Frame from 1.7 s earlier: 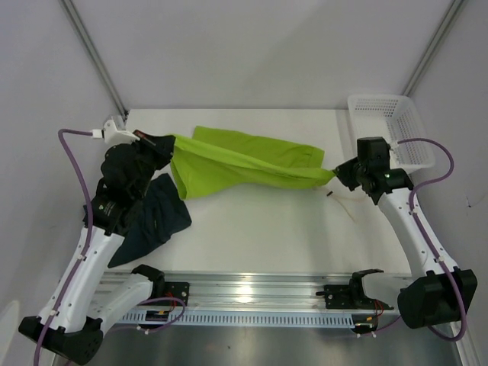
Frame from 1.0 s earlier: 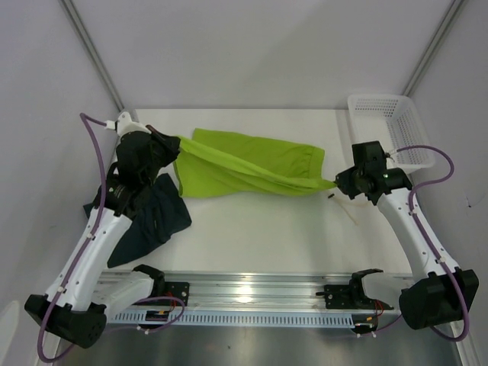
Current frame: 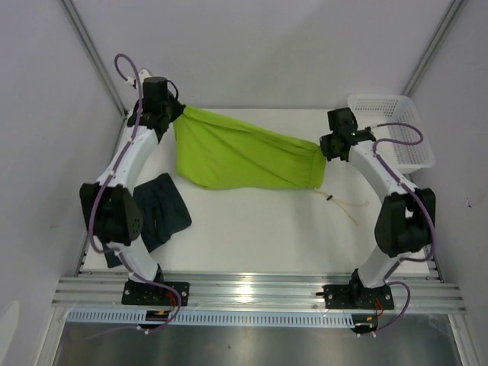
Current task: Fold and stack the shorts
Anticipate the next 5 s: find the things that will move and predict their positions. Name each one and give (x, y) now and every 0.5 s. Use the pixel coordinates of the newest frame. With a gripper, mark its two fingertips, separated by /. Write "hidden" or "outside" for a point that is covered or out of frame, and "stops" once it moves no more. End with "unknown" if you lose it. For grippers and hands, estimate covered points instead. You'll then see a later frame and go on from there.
robot's left gripper: (179, 107)/(179, 107) (197, 114)/(197, 114) (198, 114)/(198, 114) (193, 115)/(193, 115) (195, 110)/(195, 110) (189, 116)/(201, 104) (190, 122)/(205, 111) (246, 149)/(262, 147) (267, 161)/(283, 159) (281, 165)/(297, 163) (280, 168)/(296, 165)
robot's right gripper: (324, 148)/(324, 148) (317, 145)/(317, 145) (317, 146)/(317, 146) (321, 149)/(321, 149) (322, 156)/(322, 156) (327, 139)/(330, 160) (318, 150)/(333, 165) (304, 178)/(318, 194) (307, 175)/(317, 193) (306, 171)/(315, 189) (315, 171)/(325, 188)

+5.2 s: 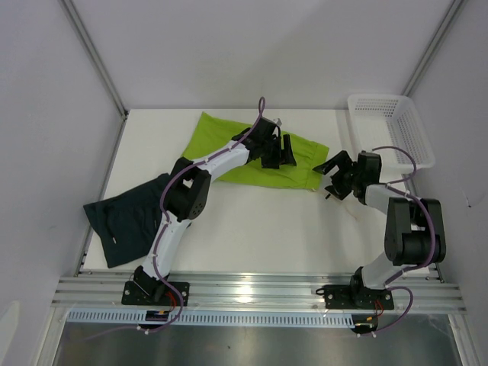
lime green shorts: (247, 154) (246, 155) (245, 156) (245, 156) (245, 157) (247, 166) (267, 177) (274, 181) (261, 179) (253, 180) (249, 181)
robot's left gripper: (280, 168)/(296, 165) (279, 169)/(295, 166) (277, 172)/(292, 170) (274, 178)/(289, 177) (274, 178)/(289, 178) (269, 190)/(284, 190) (270, 184)/(285, 183) (252, 179)/(266, 176) (258, 191)/(274, 190) (260, 192)/(276, 191) (228, 172)/(243, 167)
robot's right gripper: (315, 169)/(326, 186) (308, 171)/(319, 186) (302, 173)/(311, 191) (308, 170)/(314, 187) (309, 179)/(311, 184) (307, 190)/(308, 192) (332, 198)/(334, 200) (341, 191)/(343, 192) (315, 165)/(318, 166) (278, 173)/(280, 173) (275, 171)/(278, 171)

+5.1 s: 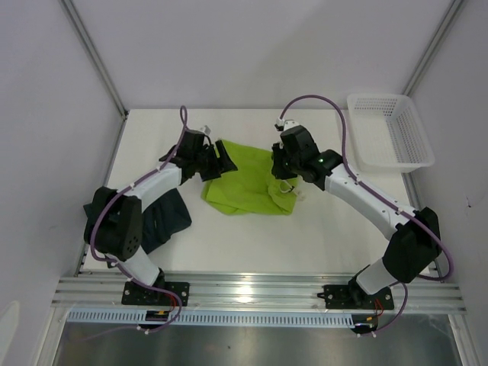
lime green shorts: (248, 181) (244, 180) (240, 179) (239, 175) (239, 175) (239, 175) (240, 175) (240, 173) (243, 170) (244, 169) (242, 166)
robot's left gripper: (221, 175)/(236, 168) (201, 185)/(214, 178) (205, 187)/(213, 183) (207, 186)/(215, 182) (208, 186)/(215, 182) (208, 186)/(215, 183) (208, 186)/(216, 183) (209, 186)/(216, 183) (212, 186)/(219, 184) (214, 185)/(221, 183) (216, 184)/(223, 183)
robot's right gripper: (274, 171)/(276, 171) (272, 174)/(275, 173) (249, 166)/(252, 165) (218, 192)/(233, 182) (227, 165)/(245, 158) (255, 168)/(277, 178) (258, 162)/(271, 175) (259, 162)/(259, 162) (234, 145)/(234, 145) (219, 145)/(225, 149) (209, 135)/(221, 142)

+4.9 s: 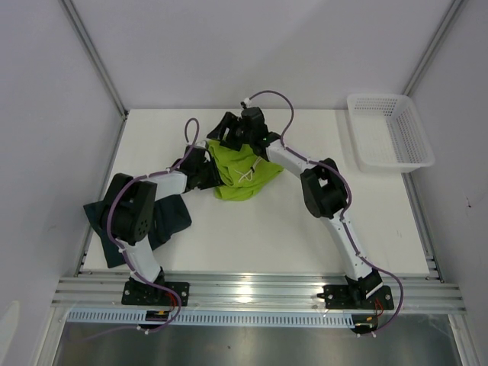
lime green shorts: (242, 167) (240, 163) (239, 162) (244, 163) (244, 164) (243, 165) (243, 164) (241, 165) (232, 171) (236, 185) (241, 189)
robot's left gripper: (216, 184)/(223, 183) (209, 192)/(219, 189) (203, 176)/(216, 170) (203, 142)/(216, 136) (213, 152)/(227, 146) (213, 157)/(225, 153) (218, 156)/(218, 156) (218, 156)/(218, 156) (218, 156)/(218, 156) (231, 163)/(236, 163) (213, 149)/(233, 144)
robot's right gripper: (209, 137)/(221, 143) (232, 126)/(243, 132) (253, 136)/(266, 140) (272, 156)/(285, 161) (269, 161)/(281, 165) (268, 159)/(280, 164) (273, 156)/(286, 161) (275, 166)/(282, 169) (270, 178)/(270, 178) (223, 245)/(238, 239) (274, 176)/(291, 176)

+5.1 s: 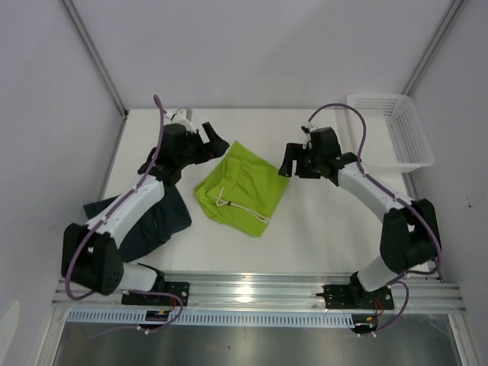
lime green shorts: (242, 189) (242, 189) (256, 206) (256, 215) (257, 215) (260, 214) (263, 212) (264, 210) (263, 211) (260, 213) (254, 213)
robot's left gripper: (208, 152)/(228, 145) (207, 216)/(226, 209) (220, 203)/(232, 199) (213, 201)/(230, 197) (213, 205)/(231, 202) (228, 208)/(228, 208) (229, 208)/(229, 208) (225, 208)/(229, 207) (222, 208)/(231, 207) (227, 207)/(233, 207) (228, 206)/(228, 206)
robot's right gripper: (279, 173)/(298, 174) (267, 174)/(282, 171) (283, 205)/(283, 205) (280, 214)/(295, 215) (274, 214)/(284, 216) (280, 211)/(280, 211) (297, 206)/(297, 206) (290, 208)/(307, 213) (288, 203)/(307, 209) (287, 210)/(289, 210) (284, 214)/(284, 214)

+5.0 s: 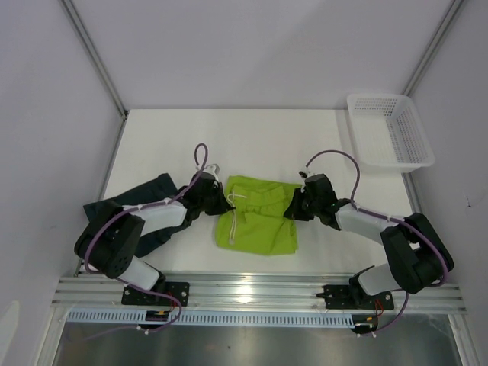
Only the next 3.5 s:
lime green shorts: (258, 215) (225, 199) (168, 202) (142, 209) (140, 213) stops
robot's left gripper: (230, 207)/(230, 207) (195, 191)/(195, 191) (136, 198)/(136, 198) (107, 210)/(107, 210) (103, 225)/(104, 221) (89, 232)/(100, 205) (124, 191)/(144, 172) (175, 195)/(199, 189)
robot's right gripper: (285, 214)/(285, 214) (249, 194)/(249, 194) (191, 191)/(191, 191) (162, 197)/(162, 197) (156, 199)/(156, 199) (156, 202)/(171, 198) (199, 169)/(222, 165) (303, 176)/(329, 176)

